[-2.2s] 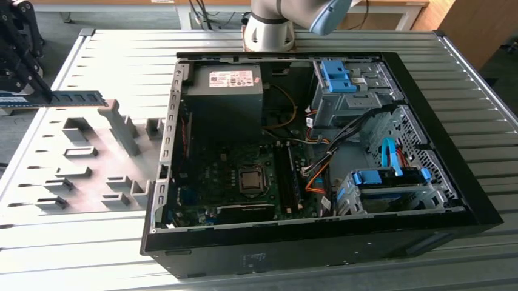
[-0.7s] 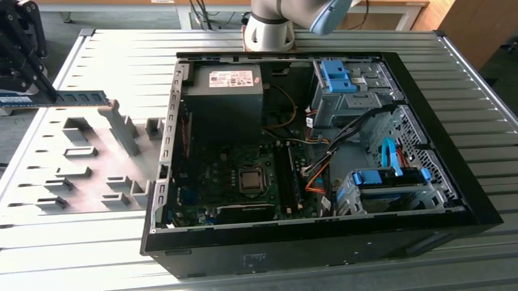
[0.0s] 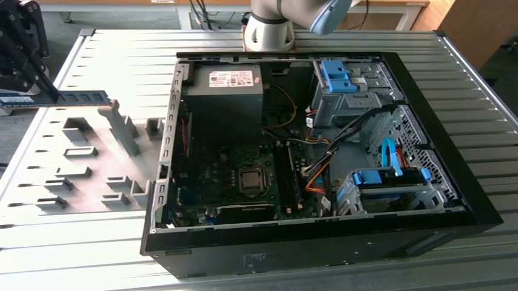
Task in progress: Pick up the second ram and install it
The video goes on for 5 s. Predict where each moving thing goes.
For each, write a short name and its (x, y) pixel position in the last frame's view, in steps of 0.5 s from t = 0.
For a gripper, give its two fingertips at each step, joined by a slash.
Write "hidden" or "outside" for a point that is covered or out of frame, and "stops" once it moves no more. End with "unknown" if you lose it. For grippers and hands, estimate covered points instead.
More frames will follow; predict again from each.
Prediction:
blue-green RAM stick: (49, 99) (50, 99) (52, 99) (54, 99) (56, 99) (59, 99) (60, 99) (62, 99) stops
gripper: (56, 107)/(55, 109) (58, 107)/(56, 109) (59, 107)/(58, 109) (61, 107)/(60, 109) (63, 107)/(62, 109) (64, 107)/(63, 109) (66, 107)/(65, 109) (67, 107)/(66, 109) stops

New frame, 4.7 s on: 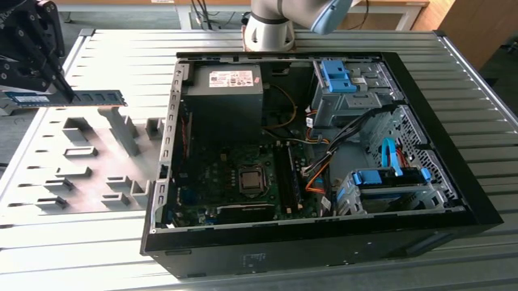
blue-green RAM stick: (66, 99) (67, 99) (68, 99) (69, 99) (70, 99) (71, 99) (72, 99) (74, 99) (75, 99) (76, 99) (79, 98)
gripper: (70, 107)/(69, 109) (71, 107)/(70, 109) (72, 107)/(71, 109) (74, 107)/(72, 109) (75, 107)/(74, 109) (76, 107)/(75, 109) (77, 106)/(76, 109) (78, 106)/(77, 109) (79, 106)/(78, 109) (80, 106)/(79, 109) (83, 106)/(82, 109)

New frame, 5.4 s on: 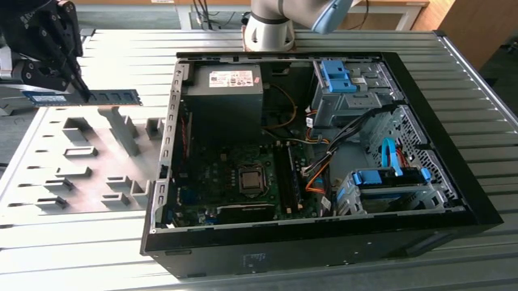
blue-green RAM stick: (82, 98) (85, 98) (87, 98) (88, 98) (89, 98) (92, 98) (95, 98) (98, 97) (100, 97) (103, 97) (105, 97)
gripper: (86, 106)/(85, 108) (90, 106)/(89, 108) (91, 106)/(90, 108) (91, 106)/(91, 108) (92, 106)/(92, 108) (95, 106)/(94, 108) (99, 106)/(98, 108) (102, 106)/(101, 108) (104, 106)/(103, 108) stops

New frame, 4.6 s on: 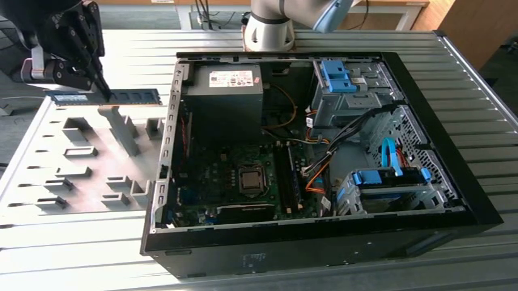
blue-green RAM stick: (104, 97) (105, 97) (106, 97) (108, 97) (109, 97) (110, 97) (111, 97) (112, 97) (113, 97) stops
gripper: (107, 106)/(106, 108) (108, 106)/(107, 108) (109, 106)/(108, 108) (110, 106)/(109, 108) (111, 106)/(110, 108) (112, 106)/(111, 108) (113, 106)/(113, 108) (115, 106)/(114, 108) (116, 105)/(115, 108) stops

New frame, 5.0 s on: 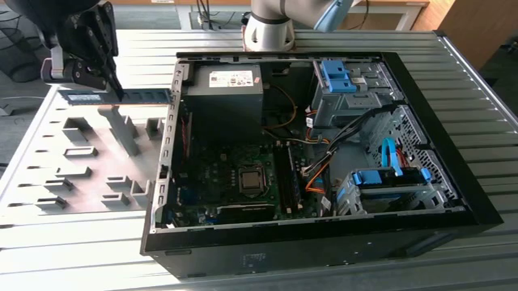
blue-green RAM stick: (117, 97) (118, 97) (120, 97) (121, 97) (122, 97) (124, 97) (126, 97) (127, 96) (129, 96) stops
gripper: (119, 105)/(118, 108) (121, 105)/(120, 108) (122, 105)/(121, 108) (123, 105)/(123, 108) (125, 105)/(124, 107) (126, 105)/(125, 107) (128, 105)/(127, 107) (129, 105)/(128, 107) (130, 105)/(130, 107) stops

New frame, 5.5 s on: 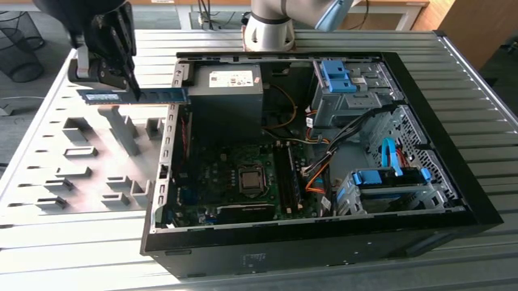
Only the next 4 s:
blue-green RAM stick: (134, 96) (136, 96) (138, 96) (140, 96) (142, 96) (144, 96) (146, 96) stops
gripper: (135, 105)/(135, 107) (138, 105)/(137, 107) (140, 105)/(139, 107) (141, 105)/(141, 107) (143, 105)/(142, 107) (145, 105)/(144, 107) (146, 105)/(146, 107) stops

